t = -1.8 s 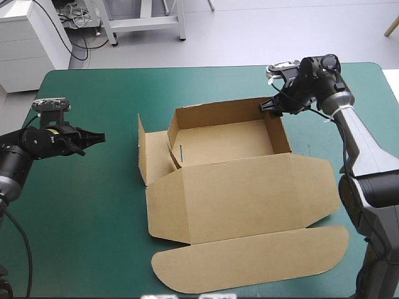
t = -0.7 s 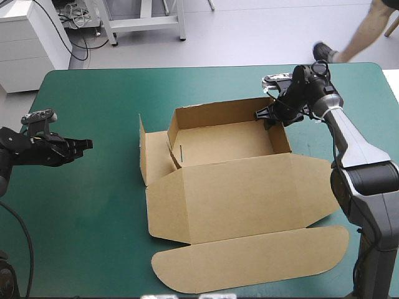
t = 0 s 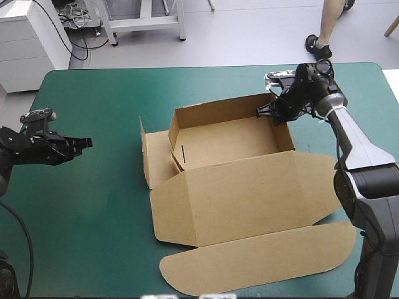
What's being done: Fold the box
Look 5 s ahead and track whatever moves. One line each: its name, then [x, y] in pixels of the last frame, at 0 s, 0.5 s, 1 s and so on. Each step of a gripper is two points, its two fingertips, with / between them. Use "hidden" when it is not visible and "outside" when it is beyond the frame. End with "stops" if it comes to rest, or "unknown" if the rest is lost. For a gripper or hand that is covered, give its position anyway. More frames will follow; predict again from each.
brown cardboard box: [243, 194] [255, 156] [237, 170] [217, 185] [204, 195] [187, 201] [179, 205] [180, 207] [181, 209] [179, 211] [178, 210]
left gripper: [80, 149]/[78, 152] [98, 135]/[97, 139] [112, 134]/[112, 138] [126, 133]/[126, 137] [132, 133]/[132, 137] [137, 143]/[137, 147] [131, 159]/[130, 164] [129, 163]/[127, 168] [127, 167]/[124, 171] [120, 171]/[114, 175] [119, 166]/[112, 168]
right gripper: [276, 124]/[281, 123] [310, 93]/[315, 93] [285, 102]/[290, 101] [258, 111]/[264, 110] [240, 121]/[247, 120] [222, 127]/[228, 126] [211, 131]/[218, 130] [212, 134]/[218, 133] [212, 137]/[219, 136] [212, 139]/[218, 138] [218, 140]/[224, 139]

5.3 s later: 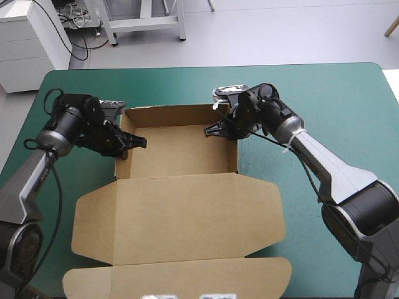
brown cardboard box: [178, 208] [195, 207] [196, 209] [193, 209] [193, 209] [193, 209] [193, 209] [193, 209] [193, 209] [204, 206] [267, 189]
left gripper: [127, 155]/[120, 156] [144, 156]/[137, 156] [147, 159]/[141, 159] [148, 158]/[141, 158] [156, 151]/[137, 147] [151, 113]/[127, 110] [113, 88]/[96, 74] [74, 143]/[65, 114] [86, 245]/[76, 212] [100, 283]/[91, 251] [100, 283]/[91, 251]
right gripper: [229, 139]/[235, 138] [242, 139]/[248, 138] [243, 145]/[249, 144] [241, 151]/[253, 150] [240, 143]/[259, 140] [246, 123]/[268, 121] [252, 117]/[276, 115] [245, 144]/[267, 142] [239, 156]/[259, 154] [258, 155]/[264, 154] [329, 142]/[336, 142]

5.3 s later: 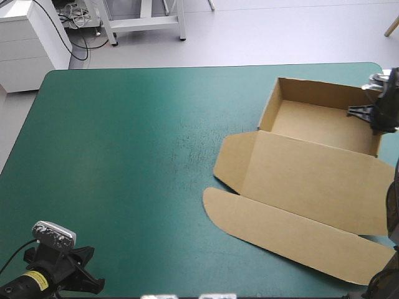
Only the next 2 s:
brown cardboard box: [308, 178] [335, 182] stops
right gripper: [375, 133]/[382, 134] [398, 138]/[398, 140] [398, 128]/[398, 132] [381, 143]/[397, 144] [352, 240]/[374, 227]

